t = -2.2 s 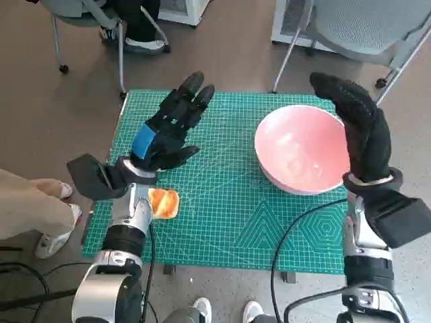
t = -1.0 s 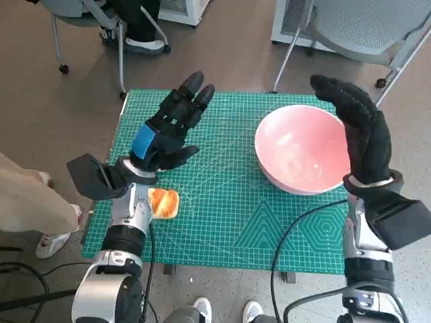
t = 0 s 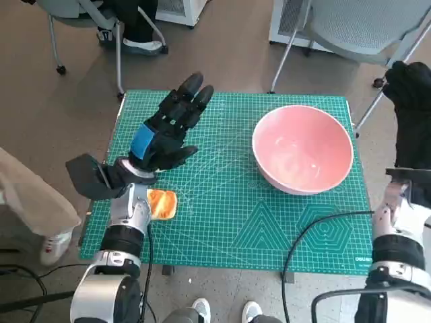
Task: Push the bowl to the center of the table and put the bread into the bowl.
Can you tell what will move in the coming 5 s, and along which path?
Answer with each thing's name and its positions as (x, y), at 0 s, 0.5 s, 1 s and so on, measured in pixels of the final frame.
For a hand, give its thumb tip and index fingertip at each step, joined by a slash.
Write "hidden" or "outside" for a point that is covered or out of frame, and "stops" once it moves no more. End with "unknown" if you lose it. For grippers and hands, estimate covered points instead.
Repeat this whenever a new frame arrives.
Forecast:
pink bowl: (304, 150) (304, 150) (304, 150) (304, 150) (304, 150) (304, 150) (304, 150) (304, 150) (304, 150) (297, 150) (284, 151)
hand on the left: (197, 149)/(211, 86) (195, 148)/(209, 85) (194, 147)/(207, 84) (191, 147)/(203, 83) (187, 146)/(199, 83) (185, 147)/(198, 83) (184, 147)/(196, 83) (182, 147)/(195, 84) (181, 148)/(193, 85) (180, 148)/(191, 85) (179, 148)/(190, 85)
hand on the right: (430, 98)/(396, 64) (430, 104)/(409, 75) (430, 105)/(405, 87) (429, 104)/(389, 97) (413, 109)/(376, 106) (414, 111)/(377, 108) (413, 113)/(377, 110) (409, 117)/(374, 113) (405, 120)/(369, 117) (392, 122)/(358, 120) (374, 122)/(342, 120)

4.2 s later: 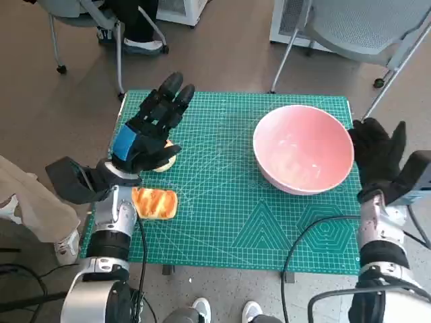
pink bowl: (304, 150) (292, 151) (279, 151) (267, 152) (256, 153) (248, 155) stops
hand on the left: (181, 148)/(193, 85) (179, 148)/(191, 85) (178, 148)/(189, 85) (177, 148)/(187, 85) (176, 148)/(186, 85) (175, 149)/(185, 85) (177, 148)/(187, 84) (177, 150)/(187, 87) (180, 150)/(188, 89) (182, 151)/(189, 89) (168, 164)/(175, 90)
hand on the right: (403, 122)/(368, 119) (385, 122)/(351, 120) (367, 122)/(335, 121) (350, 122)/(319, 121) (336, 118)/(307, 118) (325, 116)/(297, 117) (326, 113)/(297, 115) (345, 97)/(317, 94) (348, 89)/(299, 68) (345, 92)/(287, 67) (342, 94)/(282, 69)

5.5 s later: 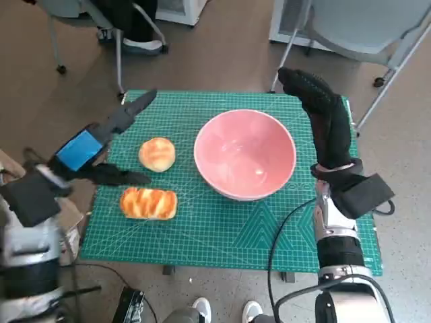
long striped bread: (150, 203) (153, 202) (152, 203) (150, 203) (150, 203) (150, 203) (150, 203) (150, 203) (150, 203) (152, 199) (156, 186)
hand on the left: (150, 180)/(156, 91) (131, 219)/(152, 137) (141, 233)/(170, 159) (145, 227)/(171, 161) (147, 224)/(172, 164) (148, 224)/(171, 167) (148, 224)/(171, 171) (150, 222)/(173, 176) (152, 220)/(175, 180) (154, 215)/(176, 178) (156, 203)/(176, 166)
hand on the right: (339, 96)/(279, 70) (335, 96)/(277, 72) (333, 96)/(276, 75) (335, 97)/(277, 76) (336, 99)/(278, 76) (338, 99)/(279, 77) stops

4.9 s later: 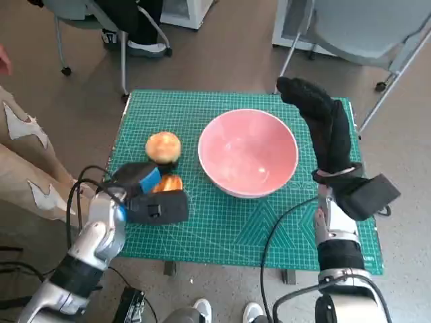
long striped bread: (156, 187) (155, 183) (154, 182) (152, 192) (149, 193) (149, 183) (161, 163) (188, 149) (225, 135) (253, 126) (253, 127)
hand on the left: (156, 204)/(176, 166) (155, 199)/(174, 166) (154, 198)/(174, 165) (151, 208)/(171, 176) (149, 211)/(171, 176) (150, 205)/(173, 164) (162, 185)/(187, 143) (188, 171)/(214, 130) (223, 156)/(248, 118) (250, 146)/(276, 112) (250, 147)/(276, 114)
hand on the right: (338, 101)/(278, 80) (345, 101)/(283, 80) (345, 100)/(283, 78) (344, 100)/(282, 79) (342, 101)/(281, 80) (340, 101)/(279, 82) (339, 102)/(279, 83) (340, 101)/(279, 82) (344, 103)/(282, 84) (350, 106)/(290, 85) (352, 106)/(293, 85)

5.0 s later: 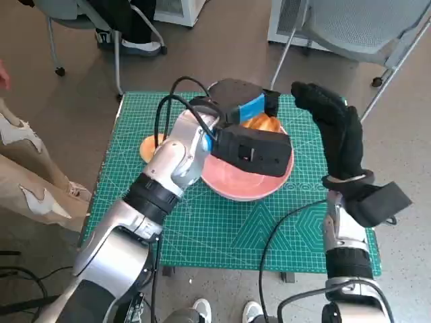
long striped bread: (253, 127) (246, 140) (233, 172) (242, 154) (247, 152) (249, 150) (248, 149) stops
hand on the left: (250, 147)/(276, 114) (249, 152)/(276, 122) (245, 151)/(273, 108) (239, 152)/(274, 95) (187, 159)/(218, 89) (146, 166)/(173, 87) (148, 168)/(174, 97) (157, 162)/(180, 100) (165, 158)/(185, 105) (170, 162)/(185, 113) (164, 168)/(179, 123)
hand on the right: (352, 106)/(293, 85) (352, 106)/(293, 85) (348, 108)/(291, 87) (346, 106)/(289, 85) (341, 105)/(284, 85) (337, 105)/(279, 86) (337, 104)/(278, 87) (339, 104)/(279, 86) (343, 103)/(282, 85) (348, 103)/(288, 85) (350, 103)/(290, 84)

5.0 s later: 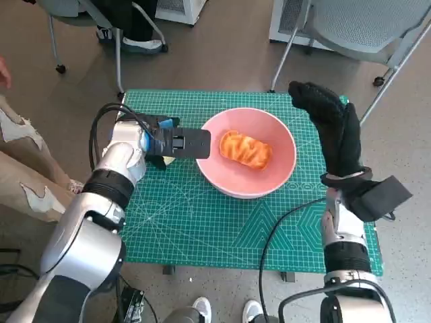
hand on the left: (164, 168)/(179, 123) (160, 169)/(174, 124) (162, 170)/(176, 125) (164, 171)/(178, 126) (167, 171)/(181, 127) (166, 171)/(179, 127) (164, 172)/(177, 127) (164, 173)/(176, 129) (163, 171)/(175, 132) (161, 169)/(174, 136) (160, 168)/(174, 137)
hand on the right: (350, 103)/(290, 84) (350, 103)/(290, 84) (354, 104)/(294, 84) (358, 104)/(297, 84) (362, 107)/(301, 85) (365, 106)/(302, 85) (367, 106)/(304, 85) (370, 108)/(306, 86) (373, 108)/(308, 86) stops

